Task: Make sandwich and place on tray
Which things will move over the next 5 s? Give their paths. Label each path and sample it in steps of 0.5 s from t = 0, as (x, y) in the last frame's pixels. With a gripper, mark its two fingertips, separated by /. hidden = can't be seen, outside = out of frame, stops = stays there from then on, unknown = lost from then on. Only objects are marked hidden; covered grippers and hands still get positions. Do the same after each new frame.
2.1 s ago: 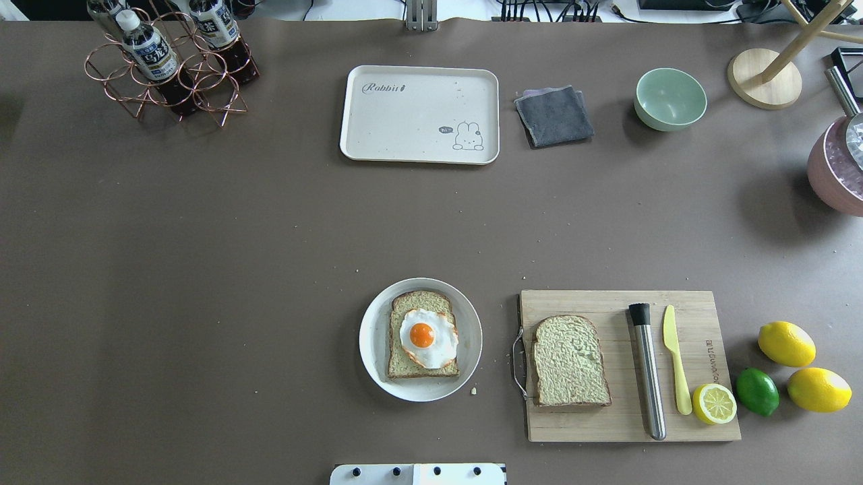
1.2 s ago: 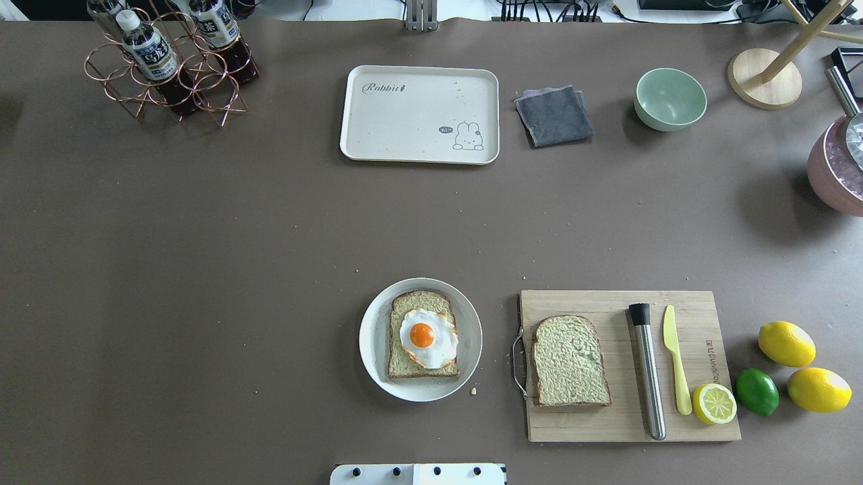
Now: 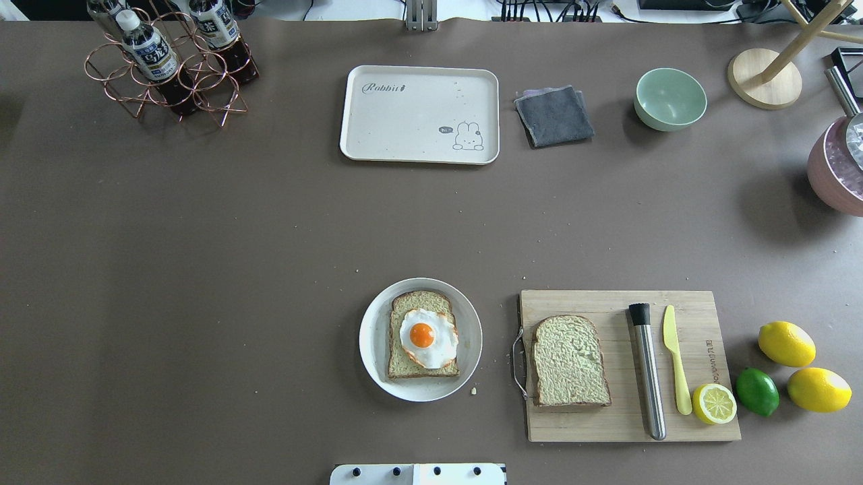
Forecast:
robot's left gripper: outside outside outside outside outside outside outside outside (35, 150)/(80, 156) (164, 197)/(209, 195) (258, 233)/(304, 228)
robot's right gripper: outside outside outside outside outside outside outside outside (788, 168)/(839, 170) (663, 222)/(715, 229) (590, 307)/(642, 314)

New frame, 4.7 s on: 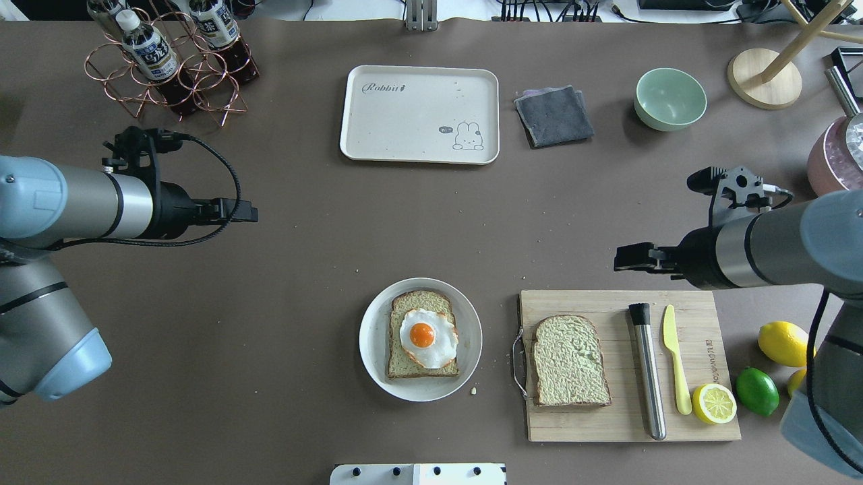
pale bread slice: (570, 361) (570, 361) (570, 361) (570, 361) (570, 361) (566, 358) (550, 346) (534, 334) (504, 325) (439, 321) (418, 324)
robot's left gripper: (211, 219)/(257, 216) (293, 246)/(341, 240) (309, 254)/(358, 248) (311, 254)/(360, 249) (311, 255)/(360, 249) (311, 254)/(361, 249) (311, 254)/(360, 249) stops
robot's right gripper: (618, 265)/(670, 272) (585, 339)/(635, 343) (591, 374)/(624, 375) (588, 380)/(618, 381) (584, 388)/(614, 389) (587, 390)/(606, 390) (590, 386)/(593, 386) (587, 361)/(590, 361) (535, 347)/(537, 347) (465, 344)/(467, 345) (442, 347)/(444, 347)

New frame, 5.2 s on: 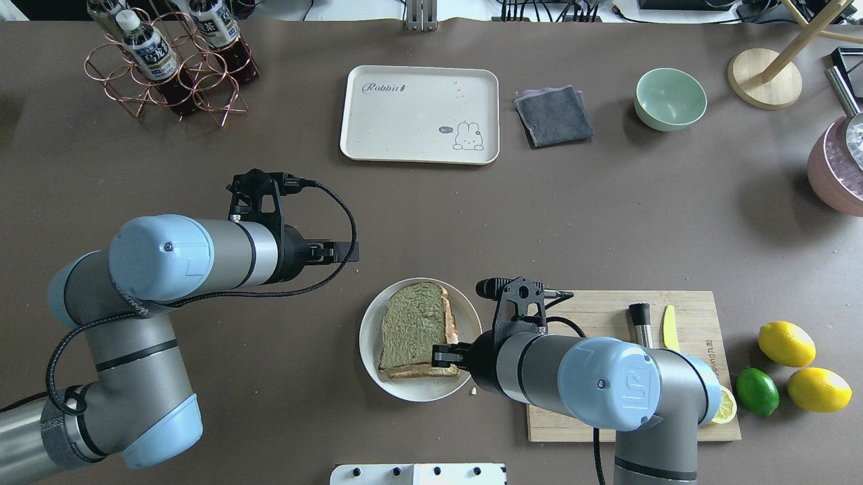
pale bread slice: (414, 326) (423, 336) (426, 341) (426, 341) (426, 341) (426, 341) (426, 341) (427, 341) (427, 341) (432, 334) (444, 318)
round white plate: (421, 339) (421, 339) (421, 339) (421, 339) (421, 339) (421, 339) (421, 339) (421, 339) (422, 339) (426, 333) (435, 315)
tan bread slice: (423, 335) (423, 335) (423, 335) (423, 335) (423, 335) (423, 335) (423, 335) (424, 335) (424, 335) (429, 329) (439, 313)
robot's left gripper: (305, 251)/(354, 251) (307, 252)/(356, 252) (307, 253)/(356, 254) (308, 257)/(357, 257) (312, 278)/(361, 276) (321, 314)/(365, 311) (343, 331)/(362, 330) (353, 330)/(371, 330) (357, 334)/(373, 333) (370, 336)/(371, 336) (378, 314)/(380, 314)
robot's right gripper: (444, 351)/(446, 351) (454, 364)/(456, 364) (454, 372)/(461, 371) (464, 324)/(510, 327) (551, 236)/(601, 238) (665, 181)/(720, 174) (759, 171)/(815, 158) (769, 170)/(824, 157) (769, 170)/(825, 157) (771, 171)/(827, 158) (793, 181)/(849, 165)

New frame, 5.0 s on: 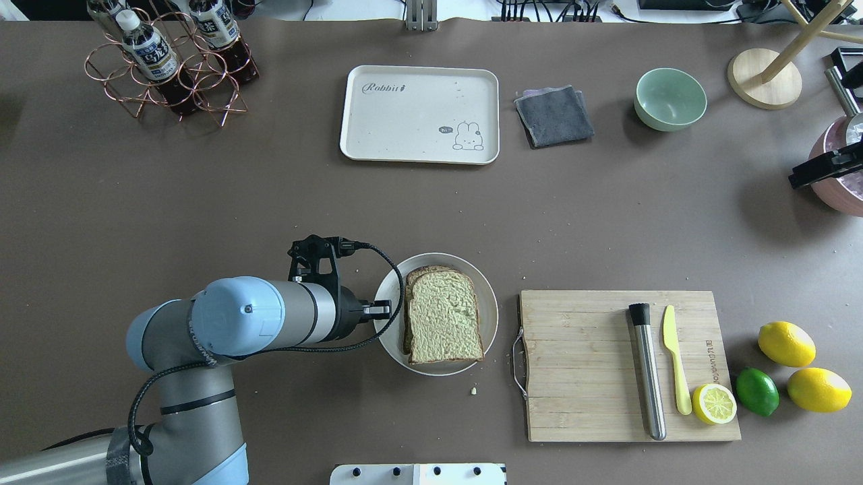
pale bread slice: (445, 317) (442, 237) (440, 157) (441, 111) (448, 98) (457, 105) stops
round white plate: (436, 314) (432, 235) (428, 157) (430, 111) (437, 97) (441, 107) stops
tan bread slice: (440, 311) (436, 234) (433, 157) (434, 111) (441, 98) (444, 108) stops
robot's left gripper: (378, 309)/(380, 309) (369, 242)/(371, 242) (375, 158)/(376, 158) (378, 105)/(380, 105) (388, 95)/(389, 95) (387, 97)/(397, 97) (347, 79)/(390, 77) (278, 96)/(329, 92) (96, 100)/(157, 111) outside outside
robot's right gripper: (796, 182)/(851, 166) (815, 189)/outside outside outside outside outside outside outside outside outside outside

